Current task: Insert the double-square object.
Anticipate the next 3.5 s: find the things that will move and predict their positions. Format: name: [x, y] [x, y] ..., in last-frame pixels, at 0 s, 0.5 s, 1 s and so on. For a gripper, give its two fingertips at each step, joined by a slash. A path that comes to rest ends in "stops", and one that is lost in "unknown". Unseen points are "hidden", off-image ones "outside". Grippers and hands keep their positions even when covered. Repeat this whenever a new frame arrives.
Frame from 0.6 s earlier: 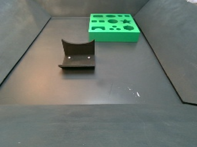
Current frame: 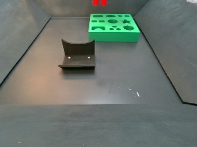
red double-square peg: [100, 2] [99, 5] [98, 8] [98, 10] [99, 10] [99, 12] [101, 16] [103, 20]
green board with shaped holes: [114, 28] [114, 28] [114, 28] [114, 28] [114, 28] [115, 28] [117, 28] [120, 29]
robot gripper: outside outside outside [90, 7]/[105, 8] [91, 8]/[107, 8] [92, 10]/[107, 10] [93, 15]/[109, 15] [95, 19]/[110, 19]

